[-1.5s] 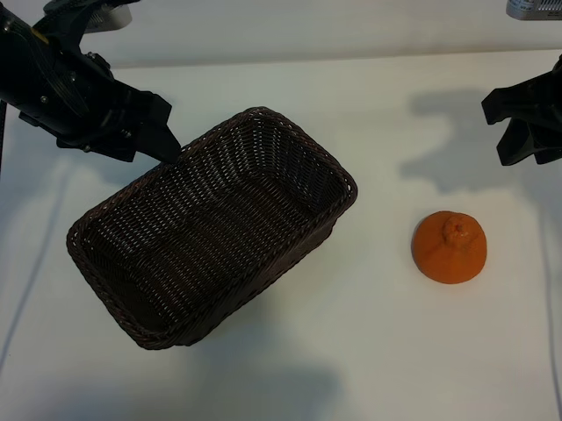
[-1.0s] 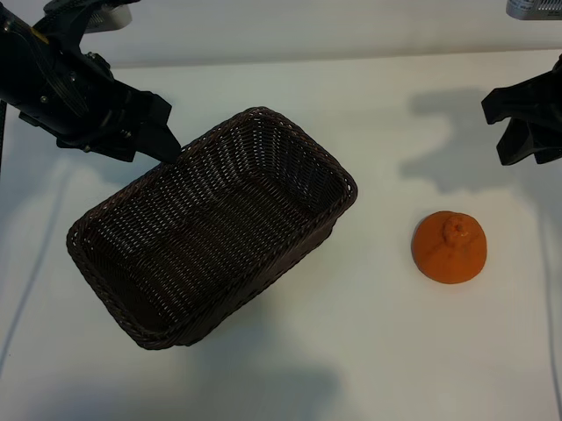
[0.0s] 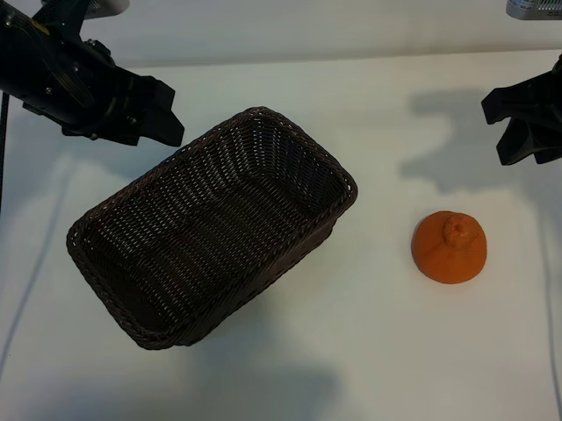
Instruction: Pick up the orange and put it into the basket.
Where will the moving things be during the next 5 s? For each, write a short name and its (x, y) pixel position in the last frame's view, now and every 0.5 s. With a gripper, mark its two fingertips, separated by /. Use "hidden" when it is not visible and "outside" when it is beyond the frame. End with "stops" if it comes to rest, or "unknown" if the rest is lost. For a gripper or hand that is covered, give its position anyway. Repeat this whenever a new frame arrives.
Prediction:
dark brown wicker basket: (212, 228) (212, 228) (212, 228) (212, 228) (212, 228) (212, 228) (212, 228) (212, 229) (218, 234) (225, 215) (227, 187)
robot's left gripper: (140, 133)/(180, 134) (76, 163)/(119, 150) (54, 187)/(99, 173) (27, 201)/(76, 192) (35, 258)/(83, 245) (53, 276)/(98, 260) (65, 267)/(108, 248) (79, 282)/(118, 261) (107, 282)/(122, 274) (110, 257)/(124, 250) (106, 212)/(120, 204)

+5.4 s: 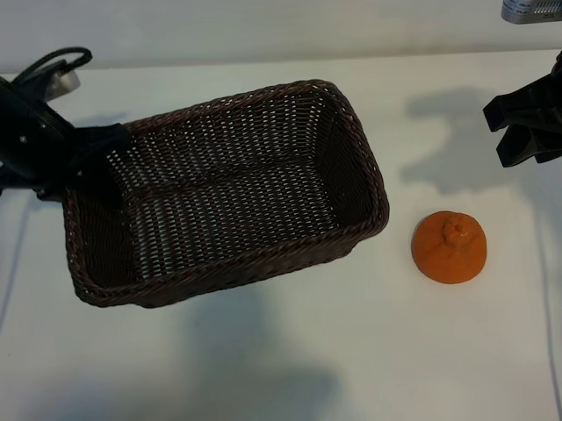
dark brown wicker basket: (225, 194) (212, 168) (237, 163) (261, 158) (272, 170) (289, 187) (297, 191) (299, 190) (301, 192) stops
robot's left gripper: (104, 208)/(119, 203) (96, 154)/(110, 152) (106, 162)/(120, 160) (150, 143)/(164, 141) (158, 155)/(172, 153) (193, 172)/(206, 171) (196, 176)/(209, 175) (199, 174)/(212, 173) (202, 180)/(215, 179) (192, 184)/(217, 182) (181, 187)/(215, 185)

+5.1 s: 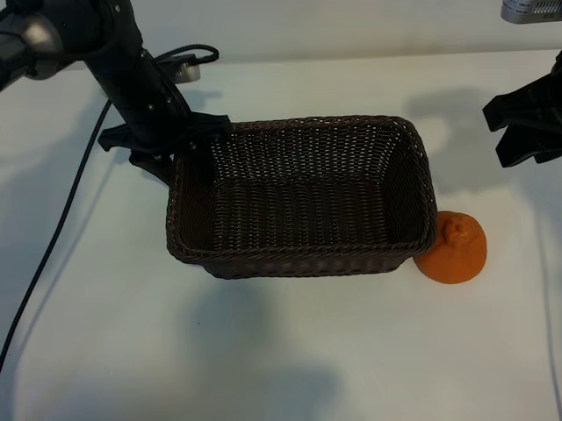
robot's left gripper: (180, 184)/(214, 181) (170, 156)/(206, 154) (149, 102)/(187, 100) (137, 162)/(176, 162) (98, 162)/(138, 162) (85, 156)/(126, 156) stops
robot's right gripper: (505, 156)/(535, 153) (505, 156)/(535, 153) (505, 156)/(535, 153) (505, 156)/(535, 153) (505, 156)/(535, 153) (505, 156)/(534, 153) (503, 155)/(532, 152) (499, 146)/(528, 144) (511, 141)/(533, 136) (512, 150)/(553, 139) (507, 161)/(548, 152)

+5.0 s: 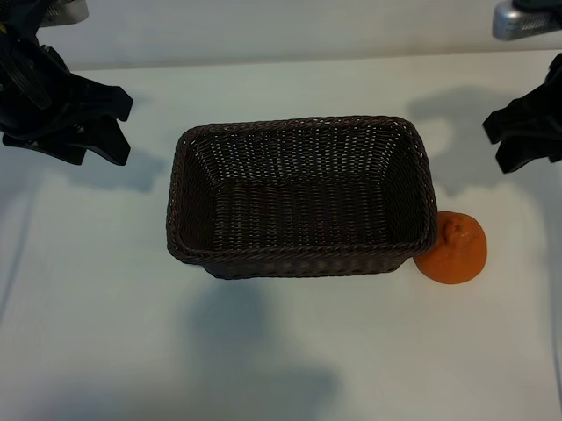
orange: (449, 247) (449, 247) (449, 247) (449, 247) (449, 247) (449, 249) (449, 249) (454, 247) (467, 209) (480, 139) (466, 128)
robot's right gripper: (507, 161)/(548, 152) (491, 188)/(529, 180) (485, 189)/(522, 183) (473, 212)/(508, 208) (458, 225)/(492, 222) (437, 242)/(469, 239) (441, 249)/(460, 246) (452, 240)/(457, 239) (472, 210)/(477, 208) (493, 125)/(499, 123) (478, 117)/(484, 116)

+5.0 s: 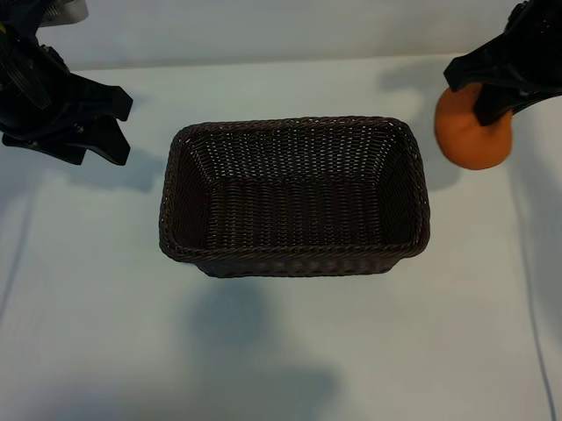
orange: (473, 126) (380, 152) (362, 171) (345, 190) (332, 205) (332, 210) stops
robot's right gripper: (482, 116)/(488, 115) (387, 139)/(393, 137) (338, 156)/(343, 153) (335, 173)/(339, 170) (333, 190)/(337, 188) (321, 193)/(345, 180) (327, 179)/(354, 165) (343, 175)/(369, 160) (404, 153)/(433, 138) (510, 111)/(536, 105) (519, 110)/(540, 108)

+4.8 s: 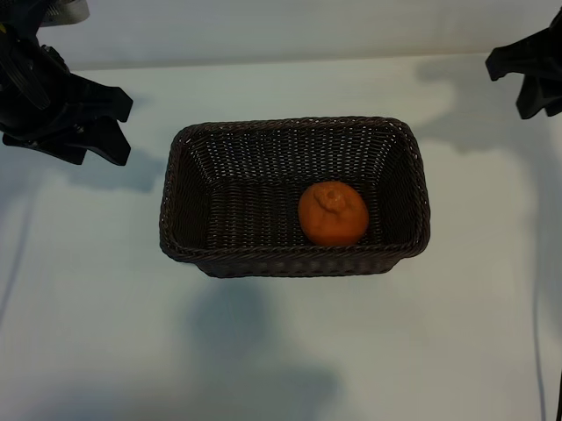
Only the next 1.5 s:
robot's left gripper: (83, 154)/(124, 155) (87, 154)/(128, 154) (102, 151)/(143, 148) (103, 145)/(143, 142)
robot's right gripper: (525, 110)/(548, 107) (520, 121)/(542, 119) (515, 122)/(536, 120) (515, 122)/(536, 120)

